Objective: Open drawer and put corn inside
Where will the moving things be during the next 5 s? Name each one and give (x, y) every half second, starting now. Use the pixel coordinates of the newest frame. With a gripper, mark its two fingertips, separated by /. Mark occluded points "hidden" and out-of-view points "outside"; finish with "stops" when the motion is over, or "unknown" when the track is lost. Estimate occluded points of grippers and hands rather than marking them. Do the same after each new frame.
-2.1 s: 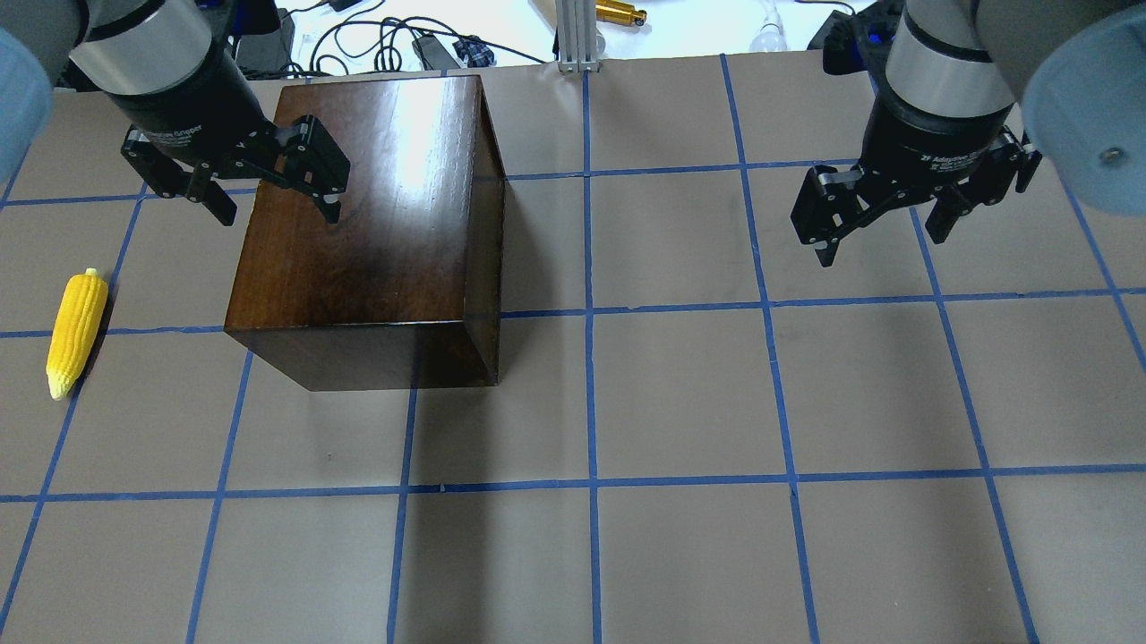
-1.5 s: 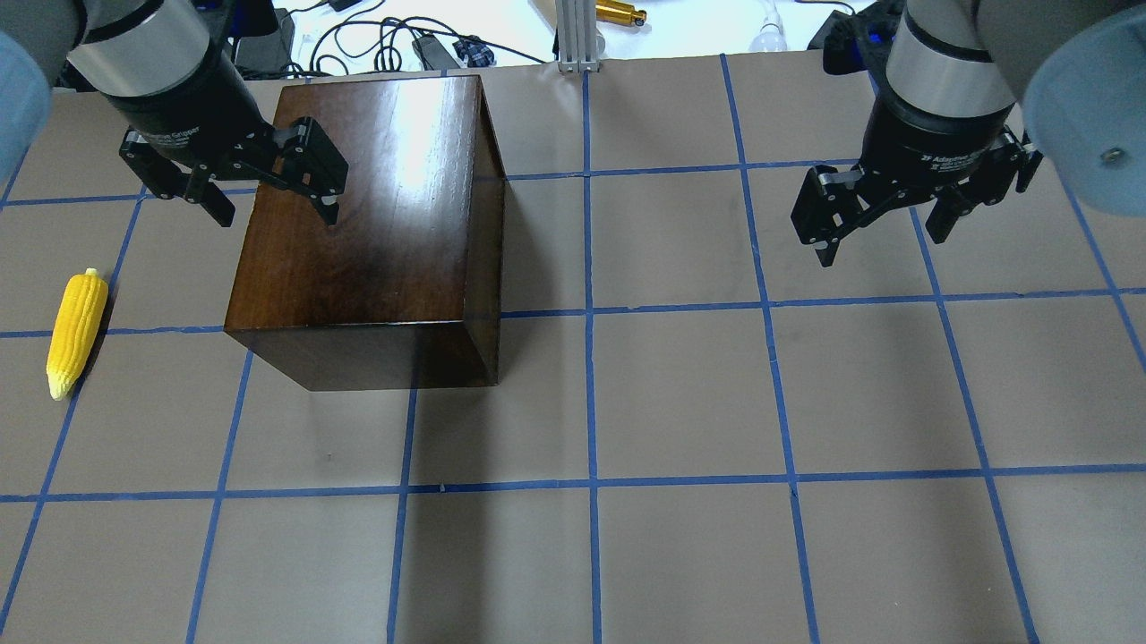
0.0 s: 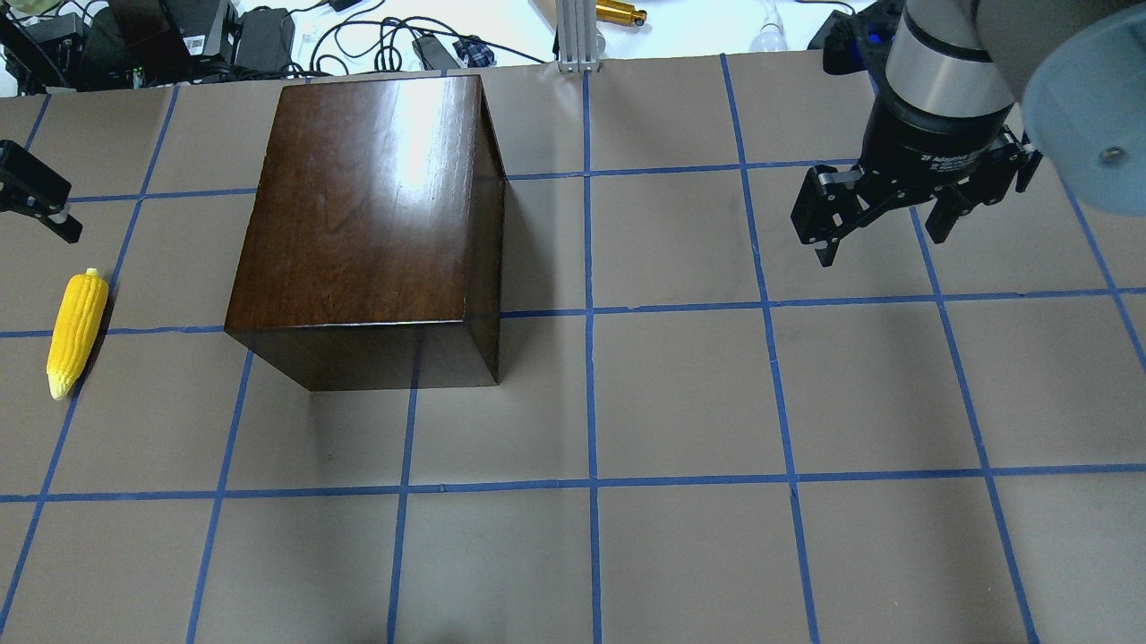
wooden drawer: hidden hidden hidden hidden hidden hidden hidden (318, 231) (302, 232) (284, 234) (267, 235)
robot's left gripper: outside/(77, 237) (37, 272)/(108, 260) (97, 278)/(157, 267) (175, 243)/(224, 228) (209, 233)/(254, 219) (219, 242)/(263, 227) (228, 250)/(271, 236) (218, 253)/(261, 238) (196, 256)/(240, 239) (176, 261)/(219, 242) (161, 265)/(204, 246)

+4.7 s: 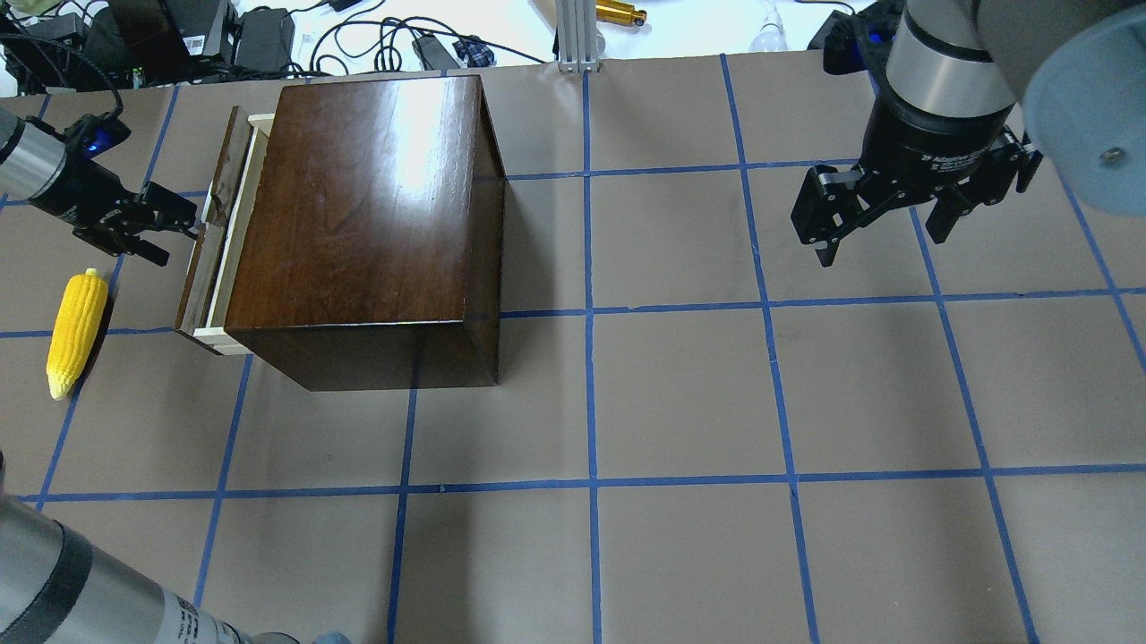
wooden drawer: (278, 234) (258, 235) (239, 236) (225, 238) stops
robot's left gripper: (171, 261)/(214, 243) (150, 268)/(193, 249) (132, 273)/(174, 254) (119, 277)/(161, 257) (106, 267)/(150, 247) (39, 257)/(95, 244) (20, 277)/(80, 272) (43, 304)/(99, 301) (65, 321)/(119, 319) stops

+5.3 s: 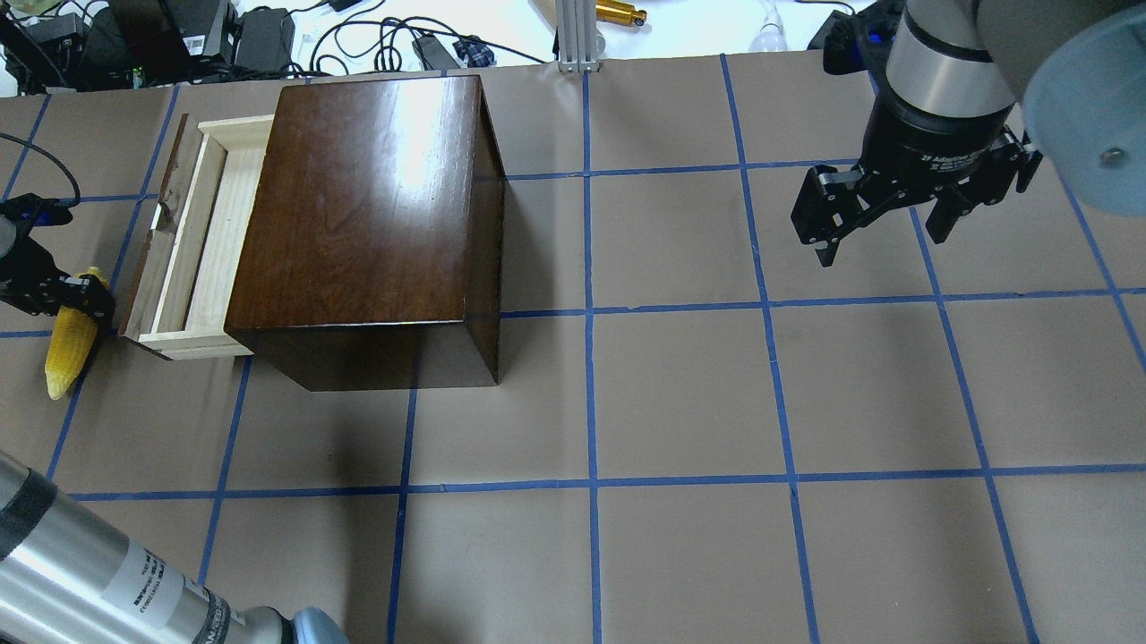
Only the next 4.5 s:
yellow corn cob: (73, 333) (54, 316) (35, 298) (47, 273) (91, 240) (131, 232) (168, 243) (204, 255) stops
robot's left gripper: (86, 325)/(111, 323) (86, 325)/(110, 323) (85, 310)/(98, 309) (49, 267)/(52, 266) (106, 231)/(110, 231) (179, 234)/(183, 233) (168, 235)/(207, 229) (145, 225)/(215, 214) (161, 183)/(242, 171) (248, 186)/(339, 177)

